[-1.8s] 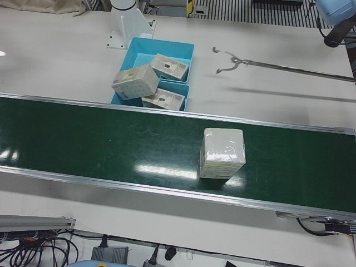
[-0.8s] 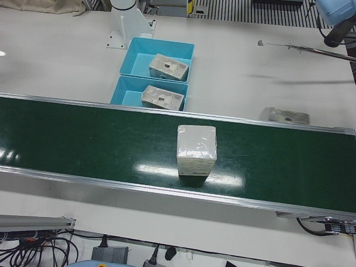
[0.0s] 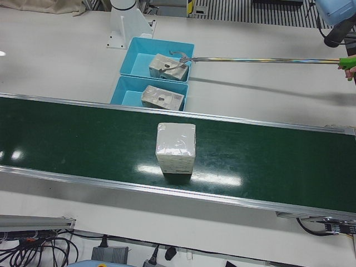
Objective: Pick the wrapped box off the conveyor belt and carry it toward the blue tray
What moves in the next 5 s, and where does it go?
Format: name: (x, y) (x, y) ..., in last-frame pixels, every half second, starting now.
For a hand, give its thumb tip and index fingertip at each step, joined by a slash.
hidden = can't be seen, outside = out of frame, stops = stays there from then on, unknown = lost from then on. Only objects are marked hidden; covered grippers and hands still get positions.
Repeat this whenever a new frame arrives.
white plastic-wrapped box: (176, 148) (165, 147) (153, 145) (142, 144) (131, 143) (120, 142) (109, 140) (99, 139) (88, 138) (77, 137) (67, 135)
wrapped tissue pack: (169, 68) (221, 85) (273, 102) (289, 108) (305, 115) (320, 121) stops
wrapped tissue pack: (162, 100) (162, 100) (162, 100) (162, 100) (162, 100) (162, 100) (153, 98) (145, 96) (141, 96) (138, 97) (136, 96)
metal reacher tool with green handle: (264, 61) (293, 58) (322, 55) (300, 66) (278, 78) (256, 89) (266, 71) (275, 55) (267, 57) (259, 60) (253, 66)
human hand on the right: (349, 57)/(339, 68) outside outside outside outside (353, 81)/(345, 92) outside outside outside outside (342, 64)/(335, 75)

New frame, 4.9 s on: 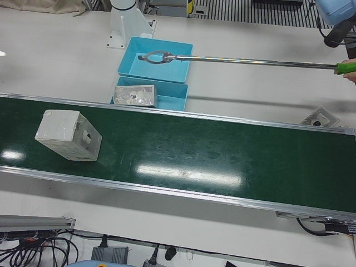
white plastic-wrapped box: (70, 136) (59, 134) (49, 133) (39, 132) (29, 130) (20, 129) (12, 129) (8, 129) (4, 129) stops
wrapped tissue pack: (135, 97) (139, 95) (166, 96) (207, 98) (249, 100) (268, 107) (281, 116) hidden hidden hidden hidden
metal reacher tool with green handle: (253, 62) (253, 77) (265, 77) (285, 68) (305, 58) (301, 63) (292, 71) stops
human hand on the right: (343, 62)/(335, 73) (341, 69)/(334, 80) outside outside outside outside (309, 102)/(293, 90) outside outside outside outside

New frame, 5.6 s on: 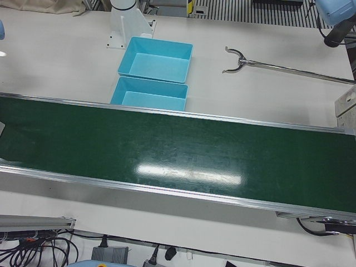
white plastic-wrapped box: (1, 128) hidden hidden hidden hidden hidden hidden (87, 41) (93, 46) (102, 54) (107, 58)
wrapped tissue pack: hidden hidden hidden hidden hidden hidden hidden (350, 173) (348, 171) (343, 168) (340, 166)
left white robot hand: outside outside outside outside outside outside outside (93, 16)/(87, 51) (100, 21)/(93, 54) (111, 30)/(101, 59) (117, 35)/(106, 61)

